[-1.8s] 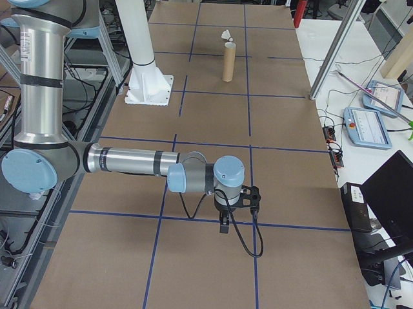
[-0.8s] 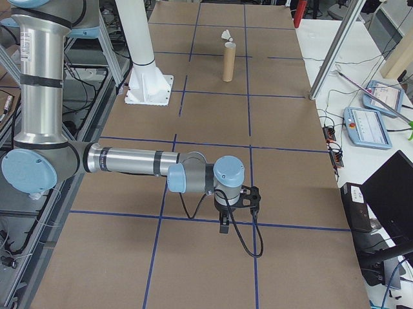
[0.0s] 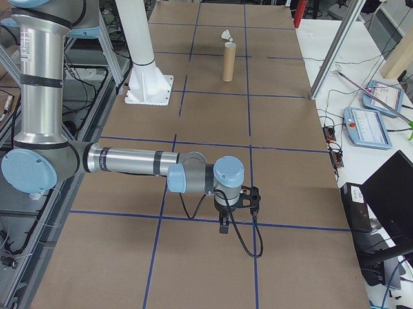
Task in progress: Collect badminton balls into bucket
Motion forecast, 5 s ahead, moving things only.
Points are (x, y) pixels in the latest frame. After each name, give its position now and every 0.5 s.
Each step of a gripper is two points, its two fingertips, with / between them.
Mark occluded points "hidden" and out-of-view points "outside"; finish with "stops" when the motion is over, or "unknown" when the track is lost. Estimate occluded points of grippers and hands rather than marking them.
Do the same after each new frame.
right gripper (far arm): outside outside outside (225, 17)/(230, 14) (224, 19)/(229, 16) (224, 23)/(229, 20) (224, 29)/(230, 26) (225, 33)/(230, 30) (225, 35)/(230, 32) (224, 34)/(228, 32) (223, 34)/(226, 32)

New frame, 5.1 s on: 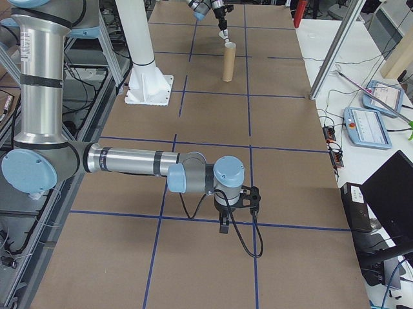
white shuttlecock: (224, 35) (227, 28) (228, 22) (229, 17) (234, 16) (236, 16) (236, 17) (236, 19) (235, 24) (234, 30) (233, 35)
right gripper (far arm): (223, 33)/(225, 32) (227, 27)/(229, 25) (227, 21)/(229, 19) (228, 17)/(230, 15) (234, 16)/(234, 13) (237, 16)/(237, 14) (236, 18)/(236, 16) (236, 20)/(236, 17) (234, 26)/(234, 24) (233, 32)/(233, 30) (231, 37)/(231, 35)

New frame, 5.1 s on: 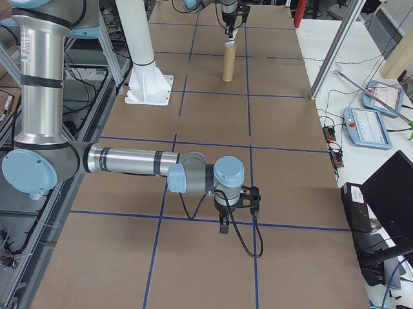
white shuttlecock: (232, 35) (232, 39) (231, 43) stops
right gripper (far arm): (230, 38)/(231, 35) (229, 38)/(229, 35) (228, 38)/(228, 34) (229, 37)/(229, 33) (241, 29)/(241, 26) (250, 22)/(250, 18) outside outside outside outside outside

